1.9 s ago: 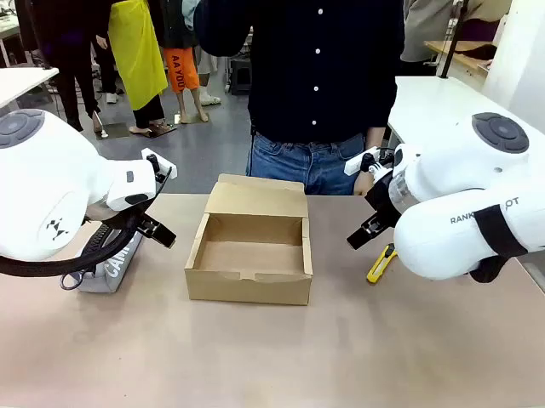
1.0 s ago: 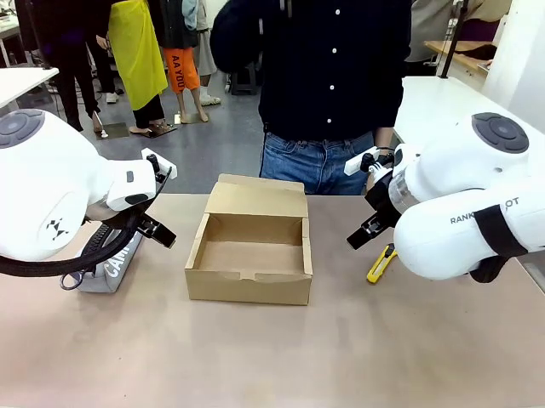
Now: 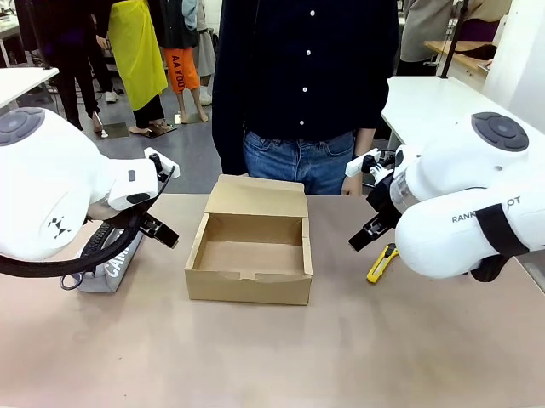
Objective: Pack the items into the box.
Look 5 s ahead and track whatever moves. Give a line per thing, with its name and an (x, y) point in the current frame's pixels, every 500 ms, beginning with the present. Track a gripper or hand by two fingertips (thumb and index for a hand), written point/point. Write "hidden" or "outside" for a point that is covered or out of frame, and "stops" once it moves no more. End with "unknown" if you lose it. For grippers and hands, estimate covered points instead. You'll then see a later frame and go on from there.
hand on the right: (343, 197)/(350, 206) (342, 196)/(349, 205) (341, 196)/(348, 205) (339, 193)/(345, 201) (334, 185)/(340, 193) (348, 188)/(367, 207) (353, 187)/(377, 211) (353, 185)/(377, 209) (352, 183)/(376, 207) (349, 182)/(372, 206) (347, 181)/(370, 205)
robot's left gripper: (172, 243)/(143, 225) (134, 208)/(108, 204) outside outside outside outside stops
robot's right gripper: (381, 225)/(353, 245) (408, 201)/(379, 201) outside outside outside outside outside outside outside/(520, 182) (464, 214)/(417, 203) (448, 211)/(398, 202)

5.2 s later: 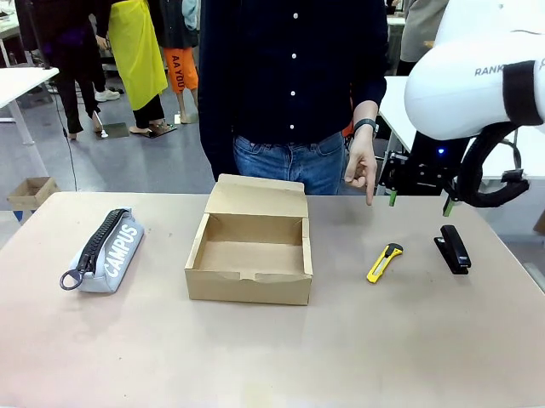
yellow utility knife: (384, 263) (384, 263) (384, 263) (384, 263) (384, 263) (384, 263) (384, 263) (384, 263) (384, 263) (384, 258) (384, 243)
hand on the right: (347, 181)/(370, 205) (347, 180)/(370, 204) (347, 180)/(370, 204) (347, 181)/(370, 205) (347, 181)/(369, 205) (347, 182)/(369, 206) (345, 181)/(366, 204) (343, 179)/(364, 203) (342, 179)/(364, 202) (337, 186)/(353, 202) (327, 198)/(335, 204)
robot's right gripper: (445, 213)/(395, 203) (423, 208)/(379, 187) (425, 211)/(381, 191) (419, 224)/(377, 203) (407, 252)/(367, 234) (405, 263)/(367, 248) (406, 269)/(368, 254) (391, 266)/(380, 261) (387, 265)/(383, 263) (390, 266)/(380, 262) (393, 239)/(380, 236)

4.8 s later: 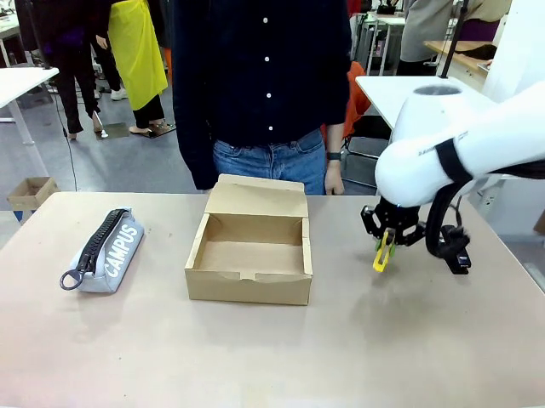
yellow utility knife: (385, 249) (383, 233) (346, 212) (297, 206) (228, 224) (249, 231) (257, 251) (257, 261) stops
robot's right gripper: (391, 254)/(380, 250) (388, 229)/(375, 227) (375, 219)/(362, 220) (277, 188)/(269, 195) (229, 220)/(227, 229) (256, 233)/(255, 242) (260, 223)/(256, 249) (261, 222)/(257, 246) (301, 202)/(283, 222) (433, 245)/(409, 235) (513, 236)/(503, 197)

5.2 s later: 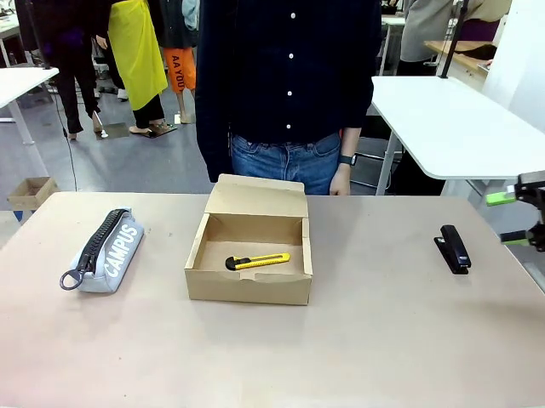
hand on the left: outside outside (225, 182)/(210, 192) (171, 165)/(139, 179) (169, 170)/(138, 184) (170, 170)/(141, 184) (172, 170)/(143, 184) (174, 169)/(145, 184) stops
robot's left gripper: outside outside outside outside outside outside (12, 190)/(2, 219) (106, 225)/(81, 241) (88, 219)/(62, 236) (77, 211)/(38, 220) (121, 194)/(75, 202)
robot's right gripper: (503, 239)/(490, 201) (495, 237)/(479, 202) stops

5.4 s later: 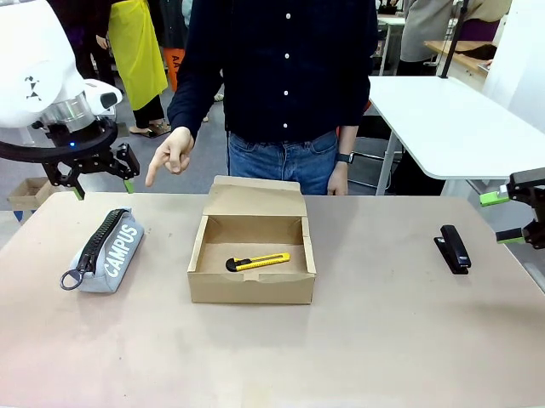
grey CAMPUS pencil case: (107, 252) (107, 252) (107, 252) (107, 252) (107, 252) (106, 251) (104, 250) (97, 244) (82, 227) (64, 202) (96, 184)
hand on the left: (175, 171)/(148, 185) (175, 171)/(148, 186) (175, 172)/(149, 187) (174, 174)/(148, 189) (172, 176)/(147, 191) (193, 180)/(181, 189) (215, 199)/(208, 206) outside outside outside outside
hand on the right: (330, 196)/(336, 204) (328, 196)/(335, 204) (328, 196)/(335, 204) (327, 196)/(334, 204) (325, 196)/(332, 205) (321, 196)/(328, 205) (316, 197)/(323, 206) (314, 199)/(321, 207) (315, 202)/(322, 211) (323, 197)/(329, 206) (332, 195)/(339, 203)
robot's left gripper: (129, 190)/(84, 196) (131, 194)/(86, 199) (118, 214)/(76, 214) (119, 244)/(80, 242) (121, 249)/(83, 247) (113, 249)/(93, 247) (109, 250)/(97, 249) (104, 248)/(102, 248) (74, 213)/(71, 213) (53, 183)/(50, 183) (89, 177)/(86, 177)

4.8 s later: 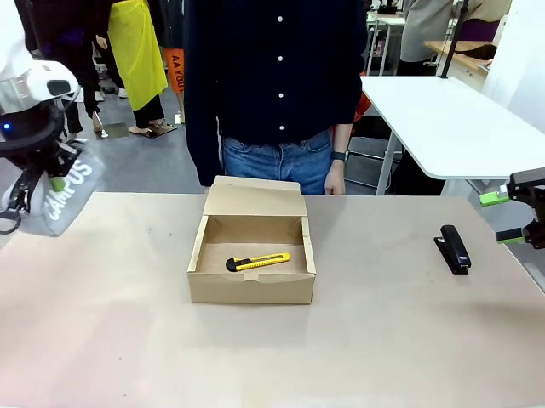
grey CAMPUS pencil case: (53, 188) (161, 178) (241, 201) (258, 220) (257, 233) (255, 246) (255, 254) (255, 256) stops
hand on the right: (327, 195)/(334, 203) (339, 195)/(346, 202) (339, 195)/(346, 202) (338, 196)/(345, 203) (337, 196)/(344, 203) (335, 196)/(342, 204) (334, 196)/(341, 204) stops
robot's left gripper: (60, 188)/(58, 188) (165, 178)/(164, 177) (242, 201)/(242, 199) (260, 220)/(260, 217) (251, 223)/(252, 221) (255, 254)/(255, 252) (252, 263)/(257, 239) (251, 255)/(256, 229) (246, 227)/(245, 201) (150, 190)/(143, 182) (32, 208)/(40, 219)

